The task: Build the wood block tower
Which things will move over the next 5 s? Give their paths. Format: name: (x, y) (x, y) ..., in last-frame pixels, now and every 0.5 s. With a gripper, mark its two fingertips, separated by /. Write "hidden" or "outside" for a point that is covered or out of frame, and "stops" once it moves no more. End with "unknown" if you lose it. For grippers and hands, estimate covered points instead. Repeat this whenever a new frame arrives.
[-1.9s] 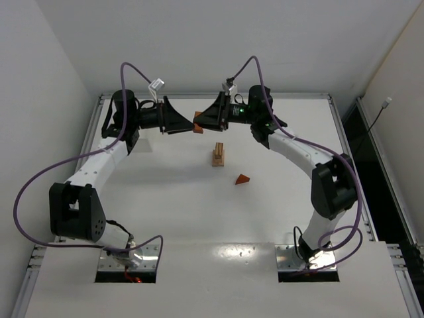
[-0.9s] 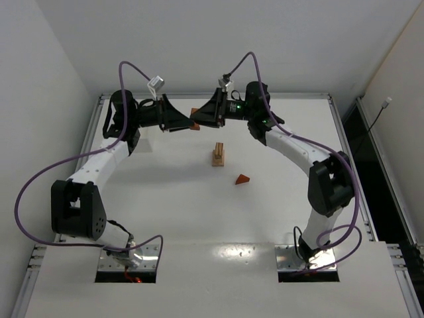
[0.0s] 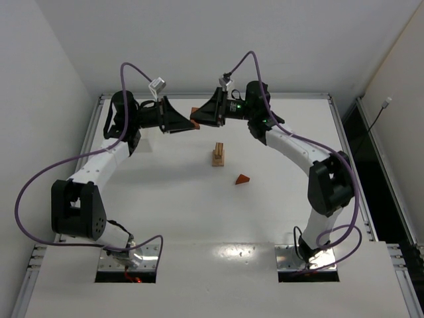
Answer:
red-brown rectangular block: (195, 119) (200, 121) (204, 123) (209, 129) hidden (219, 137) (218, 141) (217, 143) stops
robot's left gripper: (194, 128)/(194, 127) (190, 141)/(192, 140) (180, 142)/(185, 142) (209, 143)/(215, 144) (218, 146)/(223, 147) (218, 142)/(224, 144) (214, 148)/(220, 149) stops
robot's right gripper: (192, 119)/(193, 121) (209, 116)/(217, 122) (256, 140)/(276, 131) (276, 152)/(294, 147) (281, 155)/(299, 151) (282, 157)/(299, 154) (282, 160)/(300, 157) stops

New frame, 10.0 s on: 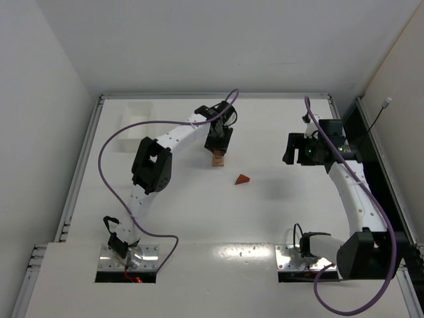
robot's left gripper: (217, 153)/(223, 155) (214, 152)/(227, 155) (212, 150)/(229, 154) (216, 132)/(234, 136) (168, 102)/(190, 100) (145, 111)/(167, 107) (142, 111)/(163, 106) (144, 115)/(165, 109) (146, 115)/(166, 109) (147, 116)/(167, 110) (157, 124)/(175, 119)
robot's right gripper: (284, 158)/(299, 159) (283, 160)/(298, 161) (283, 162)/(298, 163) (280, 162)/(294, 163) (261, 150)/(263, 150) (240, 152)/(242, 152) (229, 148)/(231, 149) (225, 150)/(229, 151) (223, 148)/(228, 149) (223, 147)/(230, 149) (231, 151)/(235, 152)

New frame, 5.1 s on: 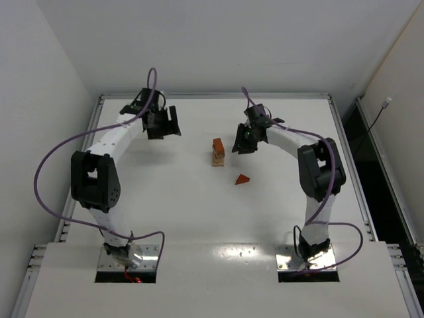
robot's left gripper: (167, 137)/(181, 134) (195, 147)/(201, 146) (203, 152)/(209, 151) (204, 152)/(213, 151) (203, 152)/(214, 151) (202, 150)/(214, 149) (201, 150)/(215, 148) (198, 149)/(209, 148) (175, 144)/(195, 141) (166, 148)/(186, 145) (162, 147)/(182, 142)
robot's right gripper: (234, 151)/(237, 152) (242, 149)/(248, 150) (245, 150)/(251, 151) (246, 150)/(252, 151) (246, 150)/(251, 151) (246, 150)/(251, 151) (245, 150)/(251, 151) (246, 150)/(251, 151) (250, 167)/(259, 164) (248, 185)/(256, 174) (251, 183)/(253, 171)

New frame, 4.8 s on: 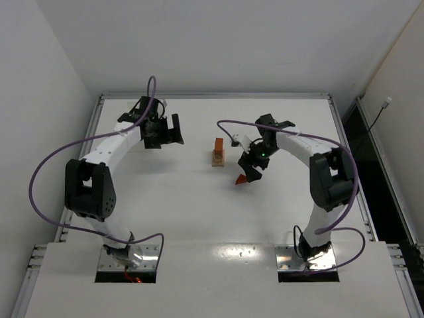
red-brown triangular block: (242, 179) (242, 179) (242, 179) (240, 177) (245, 171) (245, 139) (227, 144) (214, 150) stops
robot's left gripper: (163, 147)/(183, 143) (162, 144)/(182, 139) (163, 146)/(183, 141) (163, 146)/(183, 141) (166, 153)/(185, 147) (192, 131)/(200, 128) (205, 136)/(212, 139) (208, 140)/(215, 144) (212, 142)/(218, 146) (214, 146)/(217, 148) (216, 148)/(218, 149)
robot's right gripper: (248, 180)/(252, 168) (251, 185)/(253, 174) (245, 183)/(247, 174) (245, 181)/(245, 181) (251, 174)/(251, 173) (250, 142)/(250, 141) (230, 148)/(230, 147) (220, 152)/(220, 151) (218, 153)/(218, 152) (218, 151)/(218, 150) (221, 152)/(221, 150)

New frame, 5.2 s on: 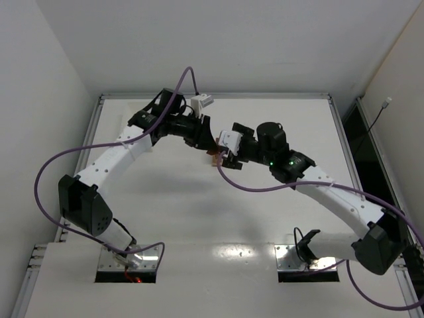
red-brown triangular block: (213, 150) (208, 148) hidden hidden hidden hidden hidden hidden (219, 143) stops
robot's left gripper: (215, 147)/(218, 149) (211, 146)/(216, 148) (209, 146)/(215, 147) (218, 139)/(223, 140) (218, 141)/(223, 142) (220, 139)/(225, 139) (217, 139)/(222, 139) (215, 140)/(225, 141) (210, 138)/(231, 142) (185, 112)/(208, 114) unknown
robot's right gripper: (221, 155)/(227, 135) (235, 154)/(250, 139) (253, 145)/(272, 138) (258, 141)/(277, 135) (259, 140)/(278, 135) (258, 140)/(277, 135) (258, 141)/(276, 136) (257, 141)/(276, 136) (257, 141)/(275, 135) (270, 143)/(290, 140) unknown

